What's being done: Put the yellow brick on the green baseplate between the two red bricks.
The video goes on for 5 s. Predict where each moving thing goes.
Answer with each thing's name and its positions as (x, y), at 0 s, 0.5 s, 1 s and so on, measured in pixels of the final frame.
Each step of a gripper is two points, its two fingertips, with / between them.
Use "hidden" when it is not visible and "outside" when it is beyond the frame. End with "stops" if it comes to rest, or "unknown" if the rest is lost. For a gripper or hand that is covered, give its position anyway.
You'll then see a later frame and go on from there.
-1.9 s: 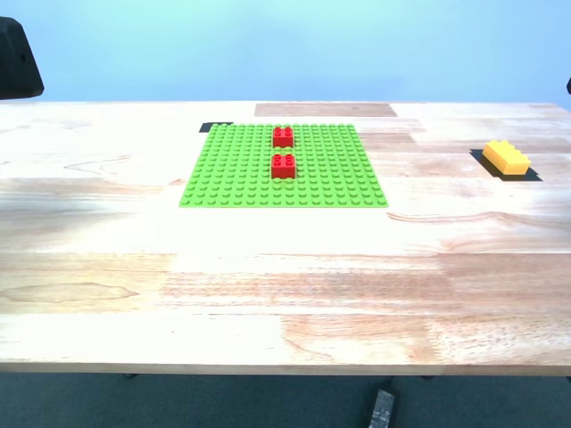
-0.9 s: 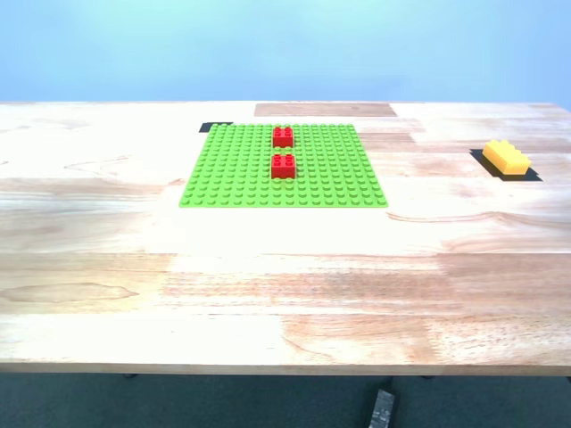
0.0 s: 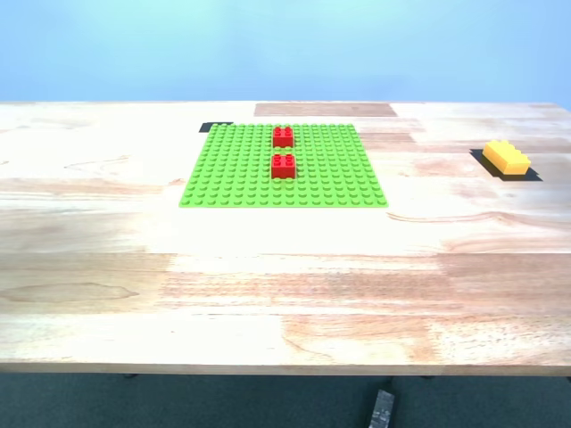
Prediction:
yellow brick: (507, 158) (507, 158) (507, 158) (506, 158) (503, 158) (464, 136) (400, 101) (337, 65) (305, 96) (285, 135) (285, 144)
right gripper: outside (531, 99)/(568, 98) (511, 132)/(547, 131) (497, 154)/(529, 152) (491, 159)/(518, 155) (453, 142)/(473, 135) (393, 109)/(405, 101) (333, 77)/(338, 67) (303, 108)/(305, 97) (285, 147)/(285, 135) (285, 153)/(285, 141)

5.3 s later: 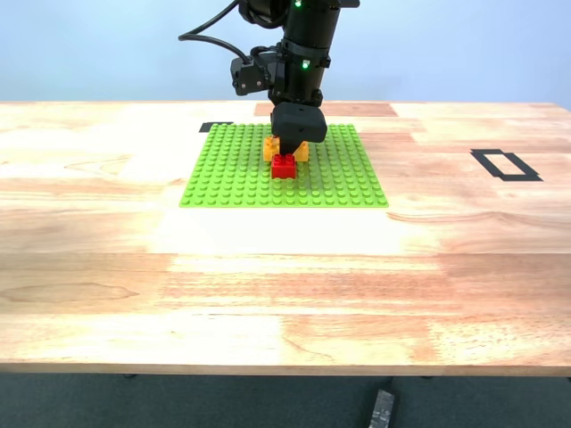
right gripper: (285, 157)/(285, 145) (283, 155)/(284, 141) (281, 152)/(282, 137) (282, 143)/(284, 130) (282, 137)/(283, 132) (282, 144)/(283, 141) (278, 134)/(279, 131) outside outside outside outside

